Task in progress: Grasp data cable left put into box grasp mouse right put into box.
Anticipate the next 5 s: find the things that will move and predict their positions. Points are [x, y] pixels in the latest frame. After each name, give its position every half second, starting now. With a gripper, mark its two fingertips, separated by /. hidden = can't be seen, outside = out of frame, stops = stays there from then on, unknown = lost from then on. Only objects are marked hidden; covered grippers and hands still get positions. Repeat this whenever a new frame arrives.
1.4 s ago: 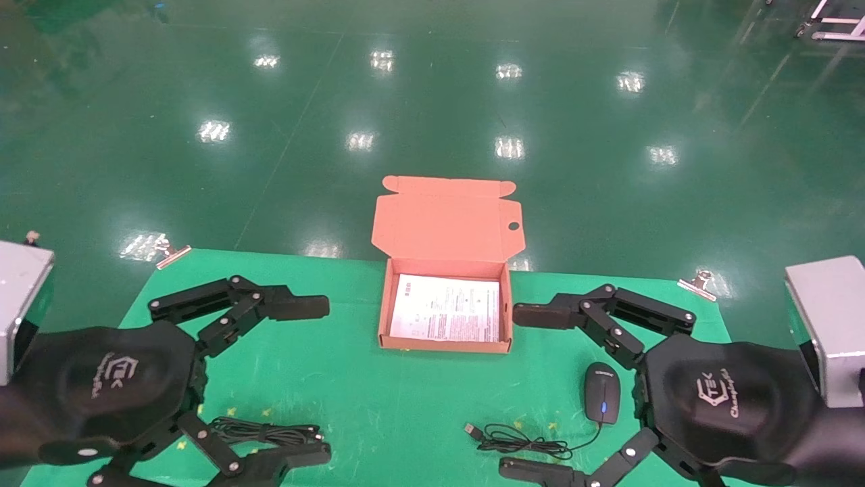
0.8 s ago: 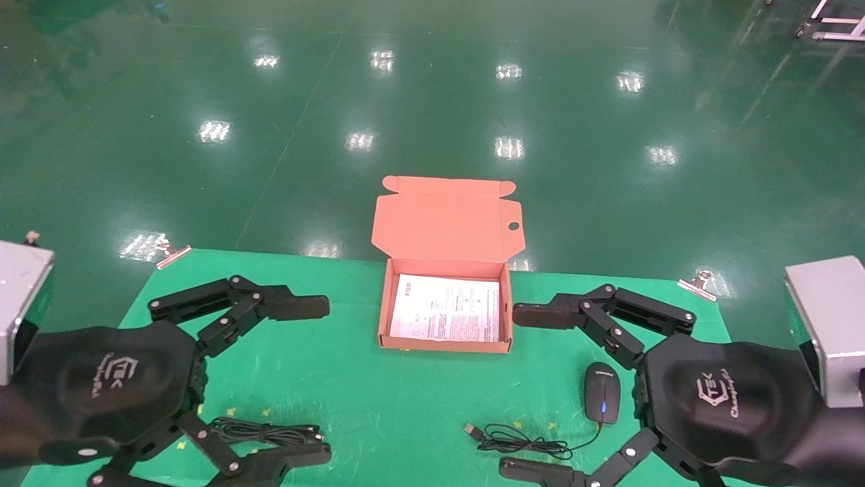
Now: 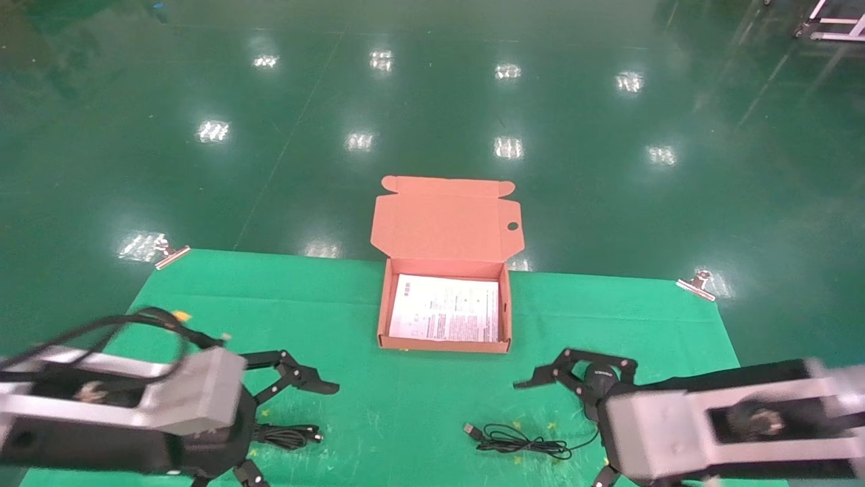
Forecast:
bundled black data cable: [265, 433] [265, 433] [265, 433] [265, 433] [265, 433] [265, 433] [267, 427] [271, 412] [276, 396] [317, 249] [329, 162]
black wired mouse: [601, 394] [601, 394] [601, 394] [601, 394] [601, 394] [601, 394] [600, 388] [596, 375] [592, 363] [540, 259] [477, 176]
robot's left gripper: outside/[335, 406] [269, 471]/[293, 404] [252, 475]/[274, 415] [257, 474]/[268, 417] [259, 470]/[264, 416] [259, 468]/[263, 418] [262, 460]/[265, 426] [265, 450]/[266, 437] [277, 404]/[278, 396] [311, 265]/[311, 258] [329, 179]/[329, 171]
robot's right gripper: outside/[521, 406] [586, 476]/[553, 412] [583, 469]/[556, 412] [561, 470]/[545, 413] [550, 465]/[540, 410] [547, 461]/[538, 411] [544, 453]/[538, 420] [541, 442]/[538, 431] [554, 376]/[554, 373] [535, 194]/[536, 191] [469, 101]/[470, 98]

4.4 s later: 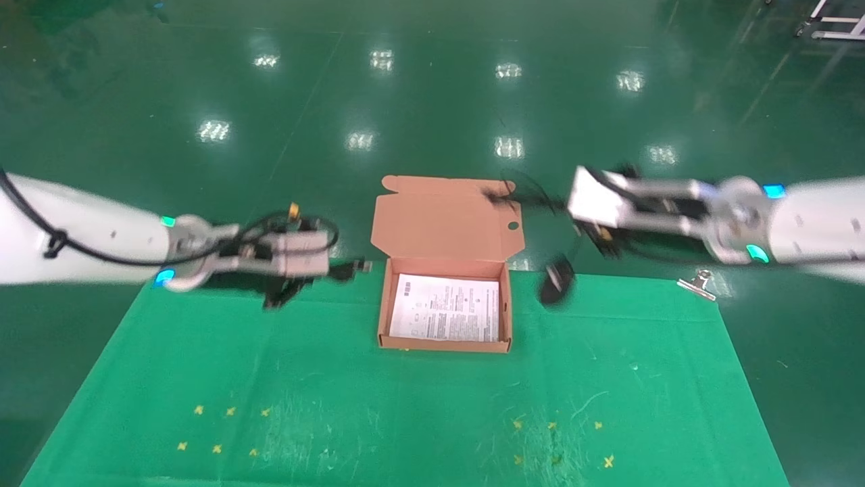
bundled black data cable: [314, 272] [333, 157] [314, 180] [280, 202] [246, 225] [277, 237] [329, 254] [398, 275] [447, 287] stops
black wired mouse: [556, 281] [478, 170] [472, 199] [446, 253] [420, 307] [435, 316] [447, 324] stops
robot's left gripper: [304, 293]/[304, 286] [328, 187]/[328, 179] [309, 193]/[309, 186] [256, 229]/[256, 222] [239, 237]/[239, 230] [245, 240]/[245, 233] [319, 260]/[320, 253] [401, 282]/[402, 276] [434, 295]/[434, 289] [436, 291]/[437, 281] [419, 229]/[419, 203]
robot's right gripper: [549, 229]/[550, 226] [477, 107]/[478, 103] [447, 126]/[448, 123] [419, 194]/[420, 191] [419, 251]/[420, 249] [447, 277]/[448, 274] [468, 266]/[471, 257] [542, 237]/[555, 209] [574, 241]/[596, 195] [577, 237]/[602, 186] [603, 175]/[631, 116]

